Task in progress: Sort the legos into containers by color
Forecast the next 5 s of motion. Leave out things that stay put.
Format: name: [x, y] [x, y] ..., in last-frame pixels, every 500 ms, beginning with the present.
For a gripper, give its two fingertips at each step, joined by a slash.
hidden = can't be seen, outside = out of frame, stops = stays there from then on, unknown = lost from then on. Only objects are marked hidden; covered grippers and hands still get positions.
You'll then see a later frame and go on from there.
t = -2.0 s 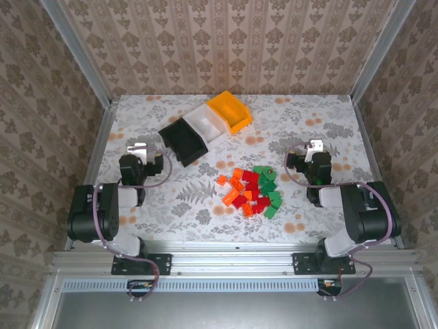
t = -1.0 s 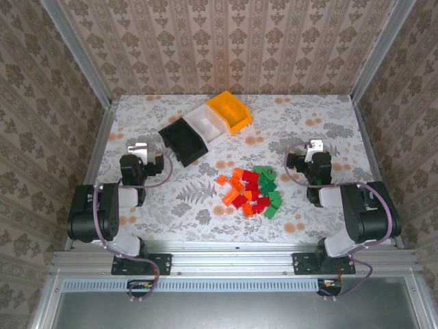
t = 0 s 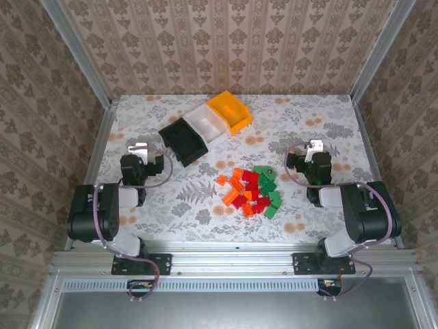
joined black, white and yellow bins: [206, 127] [206, 127] [206, 127] [206, 127] [206, 127] [208, 126] [227, 132] [242, 136] stops
robot's left gripper: [134, 154]/[158, 155] [134, 154]/[158, 155] [118, 129]/[143, 122] [148, 157]/[161, 144] [164, 159]/[175, 148] [170, 143]/[174, 141] [183, 138]/[185, 137] [198, 134]/[202, 134] [192, 135]/[209, 135] [181, 138]/[204, 136] [184, 145]/[205, 143]
robot's right gripper: [292, 151]/[316, 151] [292, 151]/[316, 151] [292, 151]/[316, 151] [293, 149]/[317, 150] [305, 141]/[328, 150] [299, 148]/[314, 154] [295, 150]/[309, 155] [289, 154]/[304, 158] [269, 171]/[285, 171] [263, 176]/[277, 174] [264, 173]/[278, 171]

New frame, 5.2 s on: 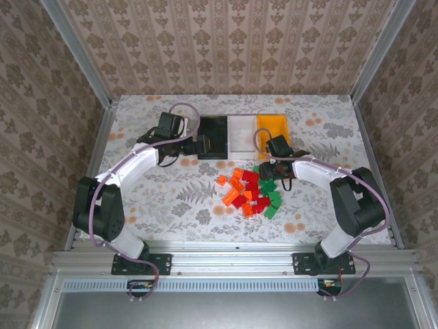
large green lego with round marking: hidden [274, 174] [274, 174] [274, 173] hidden [272, 136] [271, 139] stops
robot's left gripper: [185, 148]/[206, 145] [187, 149]/[207, 146] [188, 149]/[208, 146] [200, 166]/[219, 163] [203, 169]/[221, 166] [207, 176]/[227, 177] [205, 178]/[225, 179] [207, 182]/[227, 183] [211, 177]/[228, 179] [213, 180]/[227, 183] [212, 179]/[222, 181]
robot's right gripper: [265, 173]/[278, 172] [270, 171]/[284, 171] [268, 170]/[283, 169] [270, 171]/[281, 171] [272, 166]/[283, 166] [267, 132]/[277, 132] [268, 134]/[280, 134] [269, 132]/[282, 133] [271, 145]/[284, 146] [275, 144]/[288, 146] [276, 144]/[288, 145]

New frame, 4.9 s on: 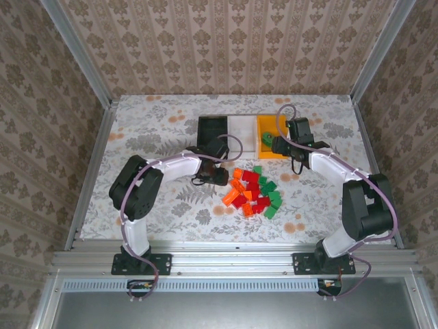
robot's left gripper: [212, 179]/[223, 181] [212, 178]/[220, 179] [213, 171]/[222, 172] [208, 131]/[217, 133] [219, 160]/[231, 164] [218, 167]/[228, 170] [217, 167]/[226, 169] [217, 168]/[224, 170] [216, 156]/[224, 158] [206, 133]/[213, 135] [204, 135]/[219, 138]

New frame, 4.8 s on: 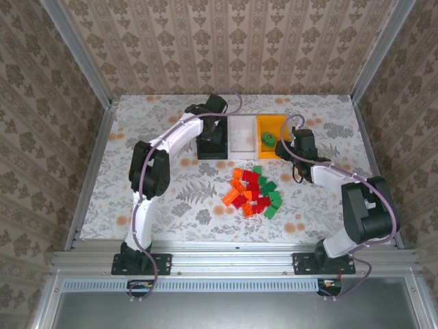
small orange lego: [237, 173] hidden hidden [234, 171] [232, 169] [218, 140] [212, 136] stops
robot's left gripper: [206, 137]/[215, 139] [215, 143]/[230, 148] [231, 169]/[244, 174] [230, 167]/[239, 170] [230, 168]/[236, 170] [219, 135]/[225, 136] [207, 132]/[217, 134] [195, 125]/[216, 127] [192, 150]/[210, 144] [196, 146]/[210, 137] [195, 144]/[209, 135]
robot's right gripper: [280, 145]/[291, 147] [277, 142]/[297, 147] [286, 149]/[297, 154] [288, 150]/[297, 153] [287, 150]/[296, 153] [286, 150]/[295, 154] [286, 150]/[295, 154] [265, 159]/[276, 161] [248, 172]/[261, 172] [248, 178]/[260, 178] [238, 179]/[251, 178]

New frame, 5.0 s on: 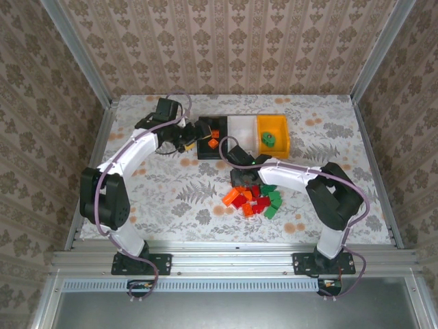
robot's right gripper: [238, 179]/[251, 177] [237, 172]/[252, 171] [240, 170]/[253, 171] [242, 167]/[251, 168] [244, 168]/[251, 169] [241, 151]/[248, 151] [239, 131]/[246, 131] [238, 136]/[249, 135] [232, 169]/[245, 169] [233, 168]/[242, 169] [233, 168]/[239, 168]

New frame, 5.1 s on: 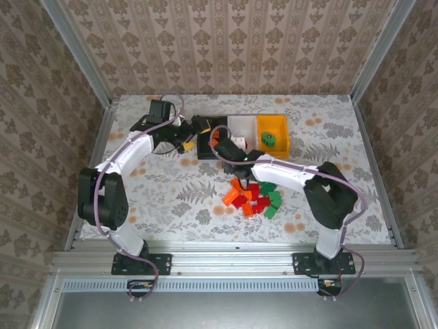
small green lego: hidden [259, 169] [259, 169] hidden hidden hidden hidden hidden hidden [265, 132] [265, 132]
robot's left gripper: [195, 144]/[209, 129] [194, 145]/[208, 130] [194, 145]/[208, 130] [216, 156]/[232, 145] [214, 167]/[230, 156] [211, 166]/[228, 154] [212, 165]/[228, 153] [221, 166]/[239, 158] [219, 163]/[238, 158] [215, 194]/[233, 203] [224, 191]/[239, 201]
robot's right gripper: [231, 162]/[238, 161] [240, 130]/[247, 131] [236, 132]/[247, 132] [252, 156]/[269, 156] [252, 169]/[265, 170] [253, 168]/[261, 168] [255, 153]/[264, 153] [265, 128]/[274, 129] [267, 131]/[279, 133] [275, 157]/[288, 159] [280, 166]/[293, 168]

